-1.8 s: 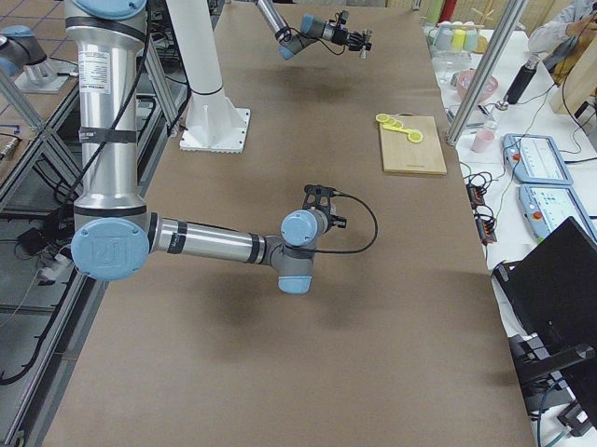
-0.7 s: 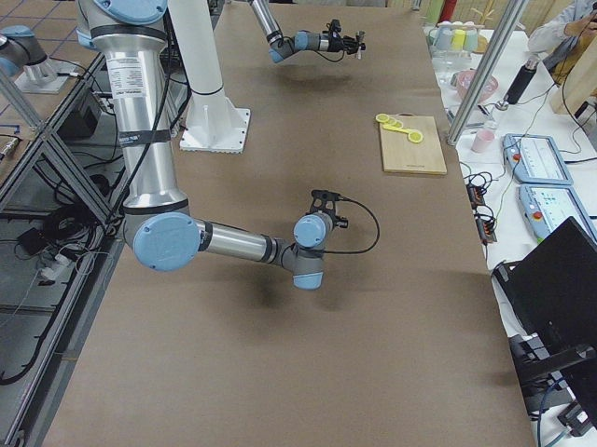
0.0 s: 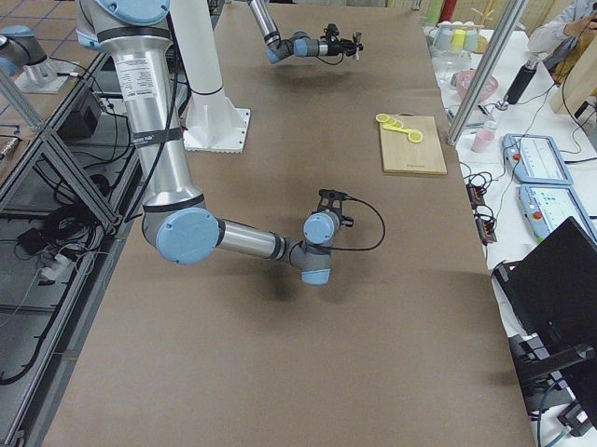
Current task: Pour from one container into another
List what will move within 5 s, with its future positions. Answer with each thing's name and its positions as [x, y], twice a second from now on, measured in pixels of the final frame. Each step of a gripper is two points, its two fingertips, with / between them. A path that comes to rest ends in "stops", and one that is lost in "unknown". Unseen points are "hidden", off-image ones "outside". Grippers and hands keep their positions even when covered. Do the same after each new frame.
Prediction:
metal jigger: [356, 46] [356, 46] [356, 44] [353, 46] [351, 49] [349, 52] stops
robot's right gripper: [331, 215]/[343, 218] [332, 213]/[345, 215] [332, 212]/[344, 214] [332, 210]/[344, 213] [332, 209]/[345, 211] [327, 208]/[350, 212] [327, 200]/[350, 205] [330, 191]/[354, 197] [343, 185]/[368, 194] [357, 189]/[378, 206] [365, 212]/[379, 236]

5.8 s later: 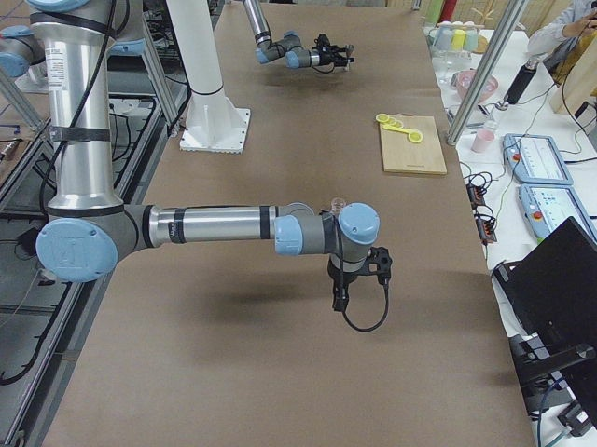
robot's left gripper: [348, 50]/[354, 59] [339, 45]/[344, 55] [335, 35]/[339, 45] [334, 32]/[336, 46] [344, 27]/[342, 43] [360, 24]/[354, 40] [368, 22]/[360, 34] [365, 12]/[359, 21] [353, 5]/[351, 13] [348, 3]/[348, 10] [348, 3]/[349, 10]
robot's right gripper: [336, 275]/[337, 305] [309, 294]/[304, 325] [313, 290]/[308, 322] [312, 291]/[306, 324] stops

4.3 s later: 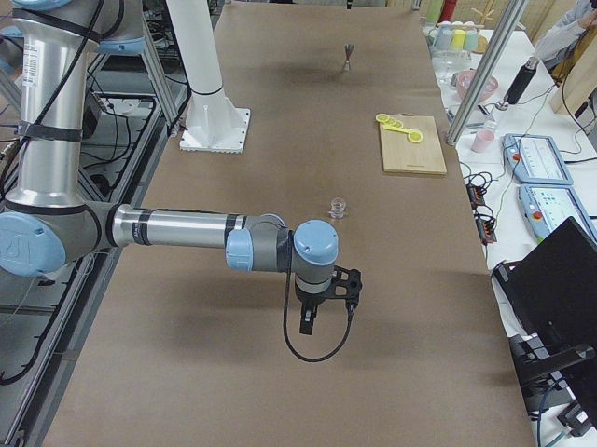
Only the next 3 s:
robot's left gripper: [349, 3]/[348, 10] [348, 3]/[348, 10] [347, 3]/[348, 9] [339, 0]/[340, 7] stops

